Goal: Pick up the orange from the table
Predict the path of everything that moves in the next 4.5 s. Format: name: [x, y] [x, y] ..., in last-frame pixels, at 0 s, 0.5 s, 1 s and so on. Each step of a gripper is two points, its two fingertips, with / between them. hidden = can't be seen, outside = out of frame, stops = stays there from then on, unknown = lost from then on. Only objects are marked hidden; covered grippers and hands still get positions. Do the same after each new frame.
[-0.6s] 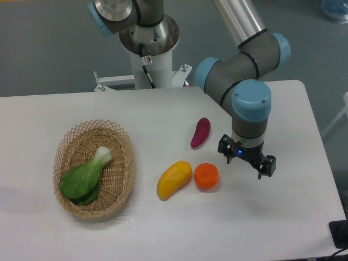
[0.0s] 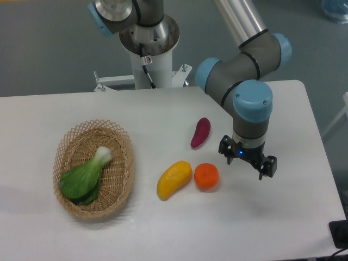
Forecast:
orange: [207, 176] [207, 176] [207, 176] [207, 176] [207, 176] [208, 178] [217, 180] [229, 182] [239, 182] [243, 183]
gripper: [261, 176]/[232, 162] [256, 176]/[227, 164] [234, 175]/[208, 161] [225, 177]/[200, 163] [221, 182]/[195, 169] [216, 180]/[202, 174] [221, 181]/[210, 176] [238, 185]/[223, 179] [246, 184]/[232, 178] [251, 185]/[237, 179]

